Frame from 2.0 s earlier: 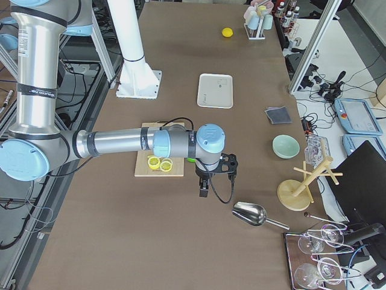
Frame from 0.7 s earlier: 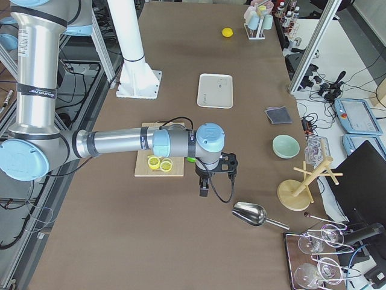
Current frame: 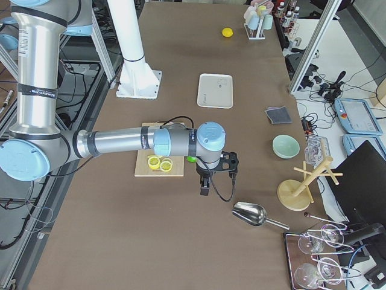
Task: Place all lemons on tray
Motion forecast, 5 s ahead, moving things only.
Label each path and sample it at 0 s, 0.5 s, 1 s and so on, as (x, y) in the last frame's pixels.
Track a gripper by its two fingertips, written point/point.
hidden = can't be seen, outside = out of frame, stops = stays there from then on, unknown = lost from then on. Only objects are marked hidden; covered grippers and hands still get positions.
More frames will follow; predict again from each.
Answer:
robot's left gripper: outside outside outside outside outside outside outside/(222, 3) (225, 1)/(223, 5) (224, 5)/(224, 9) stops
robot's right gripper: (205, 171)/(204, 191) (205, 171)/(204, 191) (209, 168)/(209, 188) (214, 163)/(215, 183) (215, 161)/(216, 181) (215, 155)/(219, 173) (215, 145)/(219, 162) (211, 140)/(214, 155) (206, 145)/(209, 159) (200, 147)/(203, 161) (193, 149)/(195, 164)

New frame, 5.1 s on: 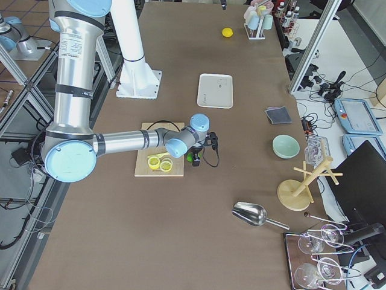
green lime: (193, 156) (194, 155) (199, 144) (203, 131) (207, 121) (211, 111) (215, 103) (216, 101) (217, 99) (219, 96) (221, 93)
yellow lemon: (227, 33) (227, 33) (227, 33) (227, 33) (227, 33) (227, 33) (227, 33) (227, 33) (227, 33) (228, 36) (230, 46)
robot's left gripper: (224, 7)/(223, 11) (224, 7)/(223, 11) (226, 12)/(224, 16) (230, 17)/(226, 22) (232, 21)/(227, 26) (234, 23)/(229, 29) (234, 26)/(230, 31) (231, 29)/(227, 35) (229, 30)/(225, 35) (228, 33)/(225, 36) (236, 36)/(235, 38)
robot's right gripper: (191, 149)/(194, 164) (190, 153)/(191, 162) (192, 143)/(193, 152) (199, 128)/(200, 138) (208, 111)/(209, 120) (210, 104)/(210, 113) (212, 101)/(212, 109) (213, 99)/(213, 107) (214, 97)/(214, 105) (216, 93)/(216, 101) (217, 88)/(218, 96)

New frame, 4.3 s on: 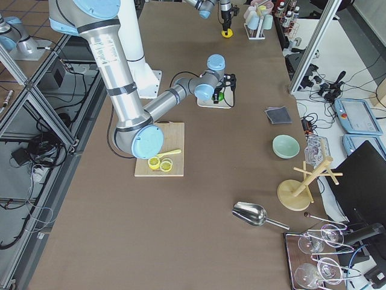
green lime: (218, 97) (220, 94) (223, 92) (223, 90) (216, 92) stops
yellow lemon: (227, 33) (229, 43) (231, 52) (230, 61) (222, 69) hidden hidden hidden (209, 80) stops
robot's left gripper: (228, 32)/(225, 36) (232, 34)/(230, 36) (237, 47)/(237, 49) (228, 64)/(228, 67) (221, 69)/(221, 73) (211, 78)/(211, 82) (214, 72)/(212, 78) (234, 40)/(232, 45) (243, 14)/(241, 20) (237, 2)/(235, 9) outside/(224, 1)
robot's right gripper: (215, 94)/(216, 102) (216, 89)/(216, 97) (223, 87)/(223, 94) (221, 89)/(221, 96) (214, 90)/(214, 97) (220, 86)/(219, 98) (229, 89)/(229, 102) (232, 109)/(233, 124) (230, 138)/(232, 154) (226, 168)/(228, 186) (220, 181)/(221, 201)

